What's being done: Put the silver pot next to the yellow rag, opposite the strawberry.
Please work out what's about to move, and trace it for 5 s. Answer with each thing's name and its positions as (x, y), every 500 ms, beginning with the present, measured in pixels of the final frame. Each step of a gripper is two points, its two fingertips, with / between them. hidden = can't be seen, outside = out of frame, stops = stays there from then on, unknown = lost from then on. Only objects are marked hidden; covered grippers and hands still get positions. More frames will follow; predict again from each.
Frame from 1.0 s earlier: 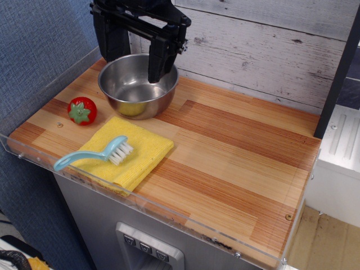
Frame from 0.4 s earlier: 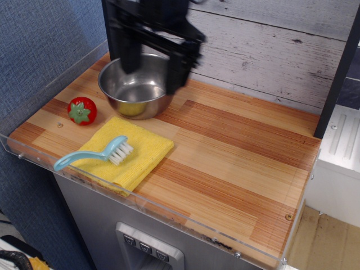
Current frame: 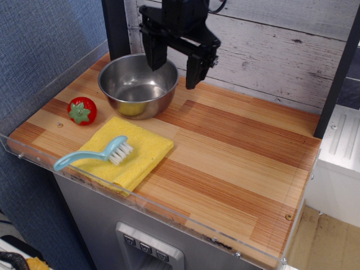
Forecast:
silver pot: (138, 87) (138, 87) (138, 87) (121, 87) (94, 98) (80, 90) (116, 82) (182, 112) (231, 151) (183, 155) (176, 151)
red toy strawberry: (82, 111) (82, 111) (82, 111) (75, 113) (52, 124) (42, 115) (33, 125) (34, 131) (38, 133) stops
yellow rag: (122, 155) (122, 155) (122, 155) (120, 157) (119, 157) (121, 157) (121, 156) (121, 156) (121, 156) (112, 155) (107, 153)
light blue brush: (98, 154) (98, 154) (98, 154) (97, 155) (97, 157) (98, 157) (98, 156) (98, 156) (98, 156) (94, 156) (88, 154)
black robot gripper: (155, 70)/(190, 89) (143, 78)/(175, 97) (127, 87)/(157, 106) (118, 112)/(143, 132) (112, 116)/(122, 125) (107, 101)/(115, 108) (150, 98)/(157, 103) (212, 138)/(220, 144) (257, 185)/(265, 193) (205, 190)/(213, 198) (200, 186)/(208, 193)

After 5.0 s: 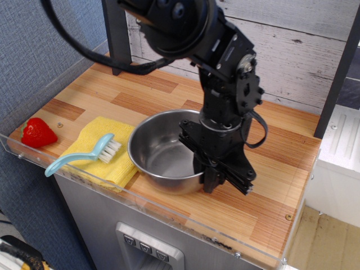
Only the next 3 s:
silver pot: (176, 151) (201, 158) (213, 163) stops
black robot gripper: (200, 186)/(208, 193) (224, 193)/(234, 201) (236, 199)/(246, 209) (216, 175)/(249, 199) (202, 98)/(251, 124) (155, 70)/(204, 91) (151, 67)/(199, 87)

